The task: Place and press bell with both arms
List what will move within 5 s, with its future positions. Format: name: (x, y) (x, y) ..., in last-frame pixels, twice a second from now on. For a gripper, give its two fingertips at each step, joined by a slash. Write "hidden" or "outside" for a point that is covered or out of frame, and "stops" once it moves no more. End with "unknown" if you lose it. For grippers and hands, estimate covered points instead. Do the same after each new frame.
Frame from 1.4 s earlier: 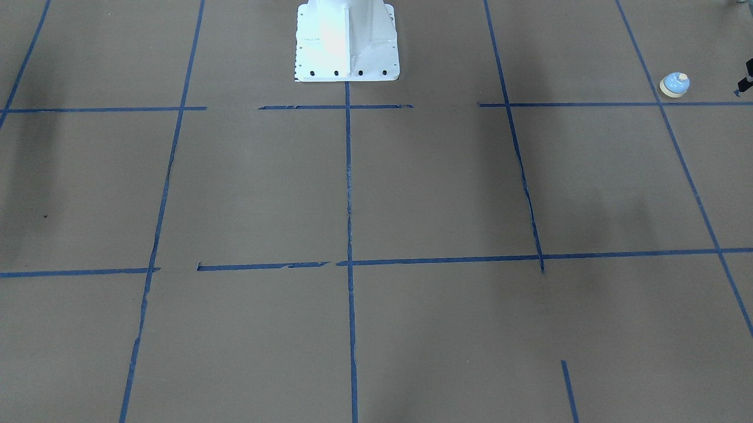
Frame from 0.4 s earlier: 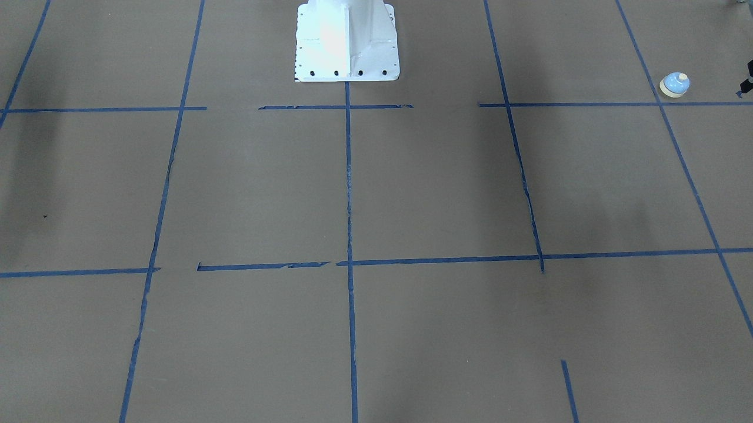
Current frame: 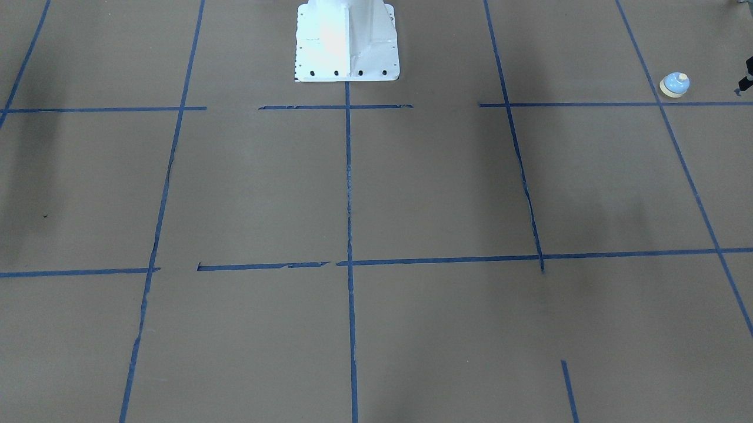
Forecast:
light blue bell: (674, 85) (674, 85) (674, 85) (674, 85) (674, 85) (674, 85) (674, 85) (674, 85) (633, 95) (579, 114) (501, 151)
robot's left gripper: outside/(742, 87) outside/(733, 80) (737, 91)/(698, 85) (744, 88)/(705, 87) (719, 95)/(684, 96) (697, 91)/(664, 92) (694, 87)/(662, 88) (684, 86)/(662, 87) (655, 88)/(635, 86) (584, 120)/(565, 115) (507, 157)/(485, 154)

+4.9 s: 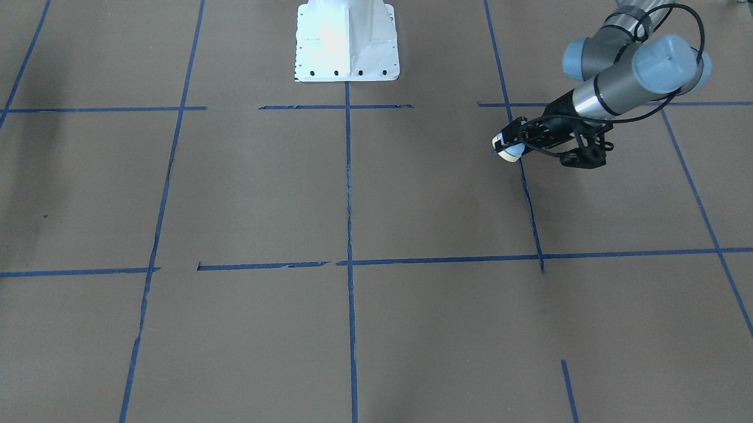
light blue bell: (509, 146) (457, 175) (404, 204) (352, 233) stops
robot's left gripper: (519, 151)/(498, 148) (451, 189)/(426, 190) (385, 226)/(357, 230) (360, 235)/(332, 241) (362, 233)/(335, 240) (365, 231)/(336, 238) (364, 225)/(323, 233) (374, 205)/(331, 209) (456, 170)/(414, 170) (556, 151)/(516, 148) (644, 151)/(600, 146)
robot's right gripper: outside outside outside outside outside outside outside (26, 191)/outside (194, 212)/(147, 218) (304, 223)/(260, 224) (348, 234)/(308, 231)

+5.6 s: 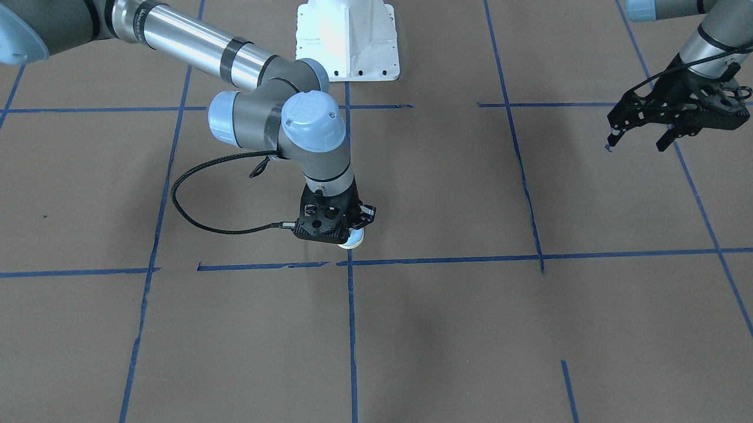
robot's left gripper: (657, 149)/(611, 144) (658, 147)/(613, 143) (658, 146)/(613, 142) (658, 146)/(613, 142) (659, 145)/(614, 141) (659, 144)/(614, 140) (659, 144)/(614, 141) (660, 144)/(615, 139) (715, 137)/(667, 128) outside outside
robot's right gripper: (347, 234)/(347, 234) (351, 231)/(351, 231) (350, 226)/(350, 226) (349, 227)/(349, 227) (348, 226)/(348, 226) (348, 222)/(348, 222) (280, 194)/(280, 194) (162, 180)/(141, 181) outside outside outside

